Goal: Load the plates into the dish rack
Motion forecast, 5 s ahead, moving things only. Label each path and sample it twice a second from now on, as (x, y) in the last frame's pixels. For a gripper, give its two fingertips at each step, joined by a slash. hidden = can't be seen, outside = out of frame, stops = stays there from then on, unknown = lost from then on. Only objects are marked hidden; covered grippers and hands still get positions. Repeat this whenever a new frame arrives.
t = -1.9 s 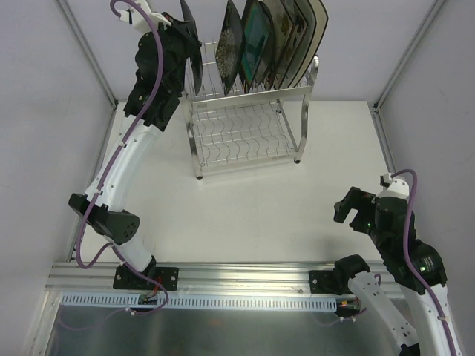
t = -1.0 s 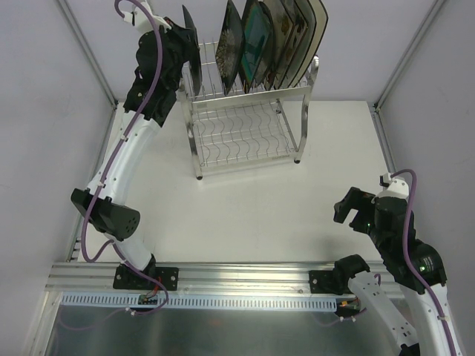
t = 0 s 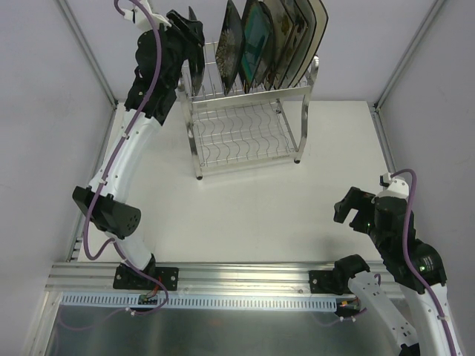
dark square floral plate: (195, 51) (195, 51) (195, 51) (195, 51) (195, 50) (196, 44) (196, 40) (196, 42) (195, 44) (194, 49) (194, 52)
robot's left gripper: (188, 29)/(199, 22) (176, 30)/(203, 23) (184, 64)/(211, 75) (199, 73)/(212, 80) (203, 67)/(205, 68) (204, 54)/(206, 55) (204, 47)/(205, 48) (203, 48)/(205, 48) (202, 48)/(204, 48) stops

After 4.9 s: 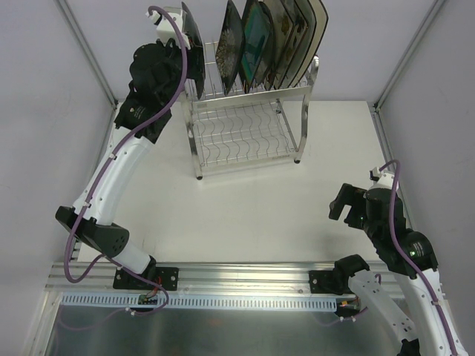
dark square floral plate: (194, 50) (194, 54) (194, 56) (193, 55) (197, 55) (199, 55) (203, 54) (207, 49) (205, 49) (202, 49) (200, 48)
robot's left gripper: (199, 46)/(201, 46) (198, 51)/(200, 51) (197, 49)/(200, 49) (192, 45)/(200, 46) (199, 40)/(206, 41) (205, 39)/(207, 39) (211, 41)/(213, 42) (215, 40)/(217, 40) (217, 41)/(219, 42) (208, 43)/(210, 44) (203, 43)/(206, 44)

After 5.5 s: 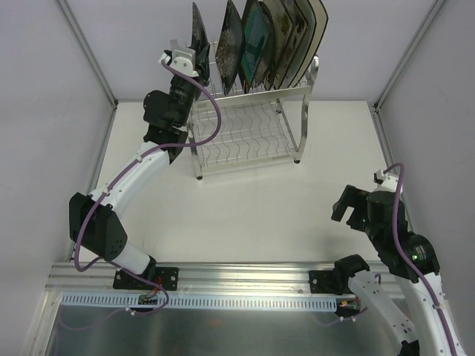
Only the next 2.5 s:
robot's left gripper: (199, 40)/(207, 42) (189, 33)/(210, 39) (177, 29)/(213, 40) (161, 35)/(200, 46) (133, 113)/(169, 117) (131, 172)/(163, 175)
robot's right gripper: (336, 205)/(365, 213) (336, 205)/(365, 214) (336, 205)/(365, 214) (339, 200)/(369, 208) (346, 203)/(378, 205) (356, 208)/(389, 211)

